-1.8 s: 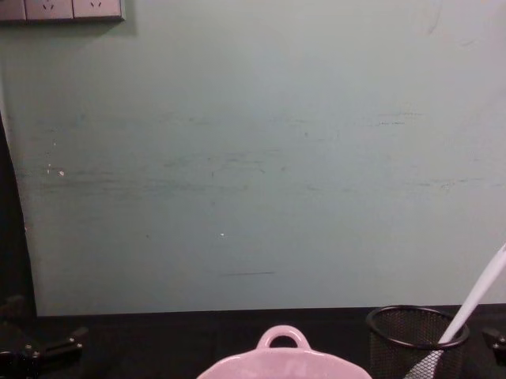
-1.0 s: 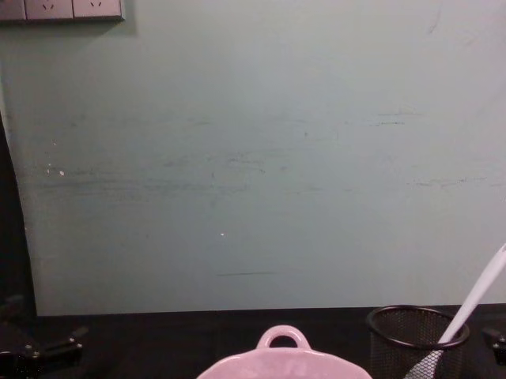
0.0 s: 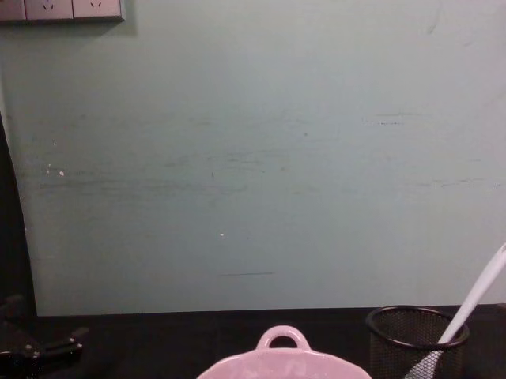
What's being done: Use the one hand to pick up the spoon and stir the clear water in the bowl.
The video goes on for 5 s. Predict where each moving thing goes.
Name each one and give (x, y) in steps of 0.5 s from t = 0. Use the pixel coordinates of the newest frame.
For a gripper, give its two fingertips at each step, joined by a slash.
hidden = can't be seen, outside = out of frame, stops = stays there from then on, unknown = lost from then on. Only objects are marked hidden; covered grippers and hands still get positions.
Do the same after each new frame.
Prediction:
white silicone spatula: (455, 327) (455, 327) (455, 327) (455, 327) (455, 327) (456, 327) (460, 321) (466, 305) (473, 244) (460, 182) (374, 185)
robot's right gripper: (502, 313)/outside (489, 278)/outside (463, 264)/outside (452, 260)/outside (455, 261)/(504, 289) (469, 268)/(492, 282) (479, 274)/(487, 278) (487, 241)/(495, 244) (504, 166)/outside (454, 95)/(462, 94) (349, 102)/(356, 101)

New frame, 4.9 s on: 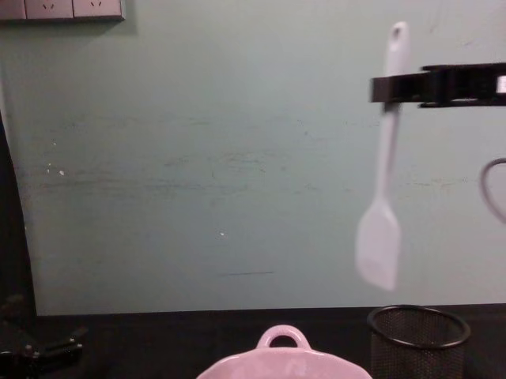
white silicone spatula: (386, 166) (325, 260) (281, 298) (243, 322) (261, 322) (280, 322) (253, 322) (255, 313) (297, 308) (296, 318) (255, 319)
robot's right gripper: (370, 92)/(378, 91) (303, 188)/(311, 186) (278, 266)/(285, 263) (231, 266)/(239, 263) (263, 249)/(270, 246) (288, 263)/(295, 259) (229, 273)/(238, 269) (236, 247)/(245, 244) (299, 241)/(307, 238) (288, 264)/(297, 261) (230, 264)/(239, 261)

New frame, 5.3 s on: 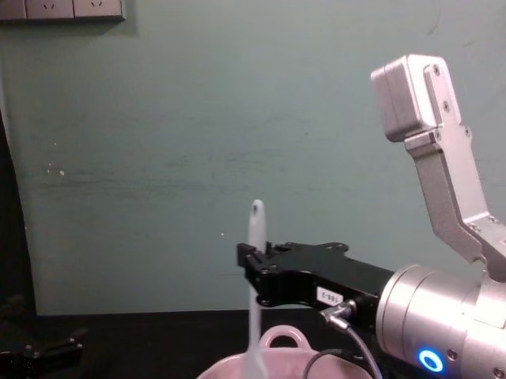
white silicone spatula: (255, 313) (317, 307) (299, 324) (241, 321) (281, 314) (308, 327) (259, 344) (269, 326) (307, 314) (291, 324) (238, 317)
robot's right gripper: (246, 251)/(255, 248) (304, 244)/(312, 241) (280, 277)/(289, 274) (221, 266)/(230, 264) (278, 245)/(286, 242) (307, 279)/(316, 276) (239, 305)/(249, 302) (247, 273)/(256, 270) (295, 254)/(303, 251) (278, 270)/(288, 266) (230, 261)/(240, 258)

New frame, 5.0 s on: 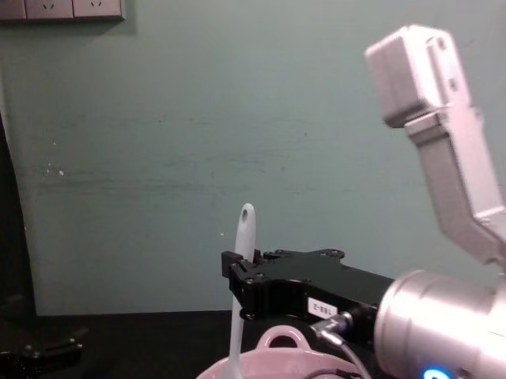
white silicone spatula: (238, 317) (277, 305) (261, 318) (244, 332) (246, 320) (305, 317) (298, 317) (271, 316) (262, 315) (321, 311) (295, 318)
robot's right gripper: (230, 261)/(240, 258) (275, 240)/(284, 237) (315, 260)/(324, 256) (235, 283)/(245, 280) (228, 265)/(238, 262) (302, 255)/(311, 252) (287, 282)/(297, 278) (216, 287)/(227, 283) (255, 249)/(265, 246) (309, 249)/(318, 246) (281, 268)/(291, 264)

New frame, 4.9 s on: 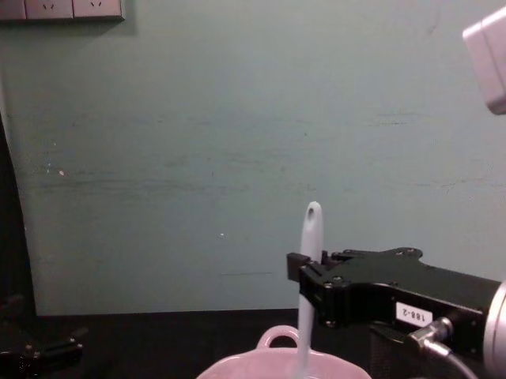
white silicone spatula: (306, 317) (252, 321) (239, 319) (294, 316) (311, 327) (273, 336) (271, 323) (313, 315) (350, 273) (385, 208) (441, 199)
robot's right gripper: (294, 263)/(304, 259) (242, 267)/(253, 264) (231, 262)/(241, 259) (279, 249)/(289, 246) (316, 268)/(326, 264) (249, 298)/(260, 295) (257, 265)/(267, 262) (306, 256)/(315, 253) (342, 205)/(352, 205) (402, 131)/(412, 134) (462, 125)/(471, 128)

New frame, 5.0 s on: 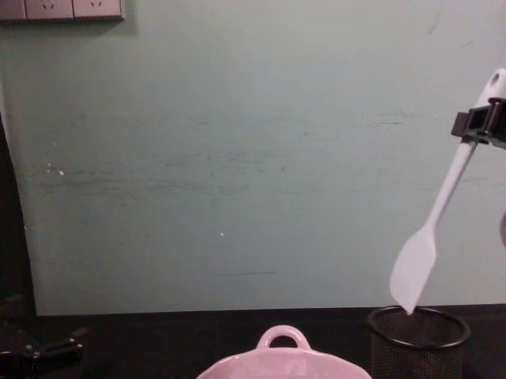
white silicone spatula: (441, 199) (449, 227) (442, 258) (440, 287) (447, 306) (453, 312) (459, 321) (464, 325) (462, 329) stops
robot's right gripper: (462, 125)/(471, 128) (466, 158)/(475, 161) (460, 187)/(469, 190) (459, 224)/(467, 228) (467, 244)/(476, 248) (474, 252)/(482, 256) (481, 263)/(490, 268) (489, 267)/(497, 271) (484, 264)/(500, 273) (466, 255)/outside (475, 254)/outside

